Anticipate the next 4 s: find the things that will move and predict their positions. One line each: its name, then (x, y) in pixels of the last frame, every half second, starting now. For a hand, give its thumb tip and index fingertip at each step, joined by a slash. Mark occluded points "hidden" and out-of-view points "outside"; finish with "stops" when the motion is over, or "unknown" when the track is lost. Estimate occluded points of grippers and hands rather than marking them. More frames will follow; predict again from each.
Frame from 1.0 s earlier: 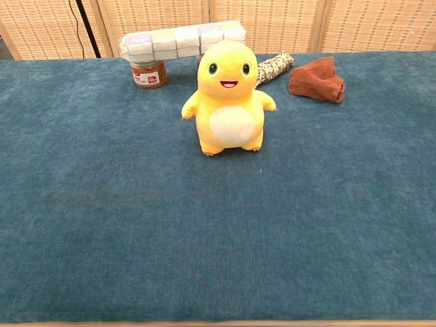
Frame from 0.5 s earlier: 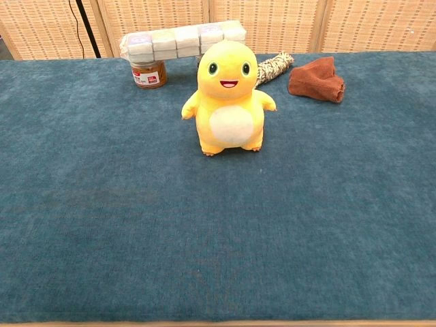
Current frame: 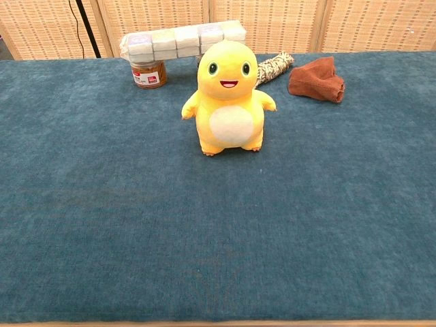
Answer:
five-fingered robot hand: outside outside outside (258, 32)/(243, 5) (281, 64)/(265, 30) (289, 87)/(274, 52) (300, 61)/(284, 23) outside outside

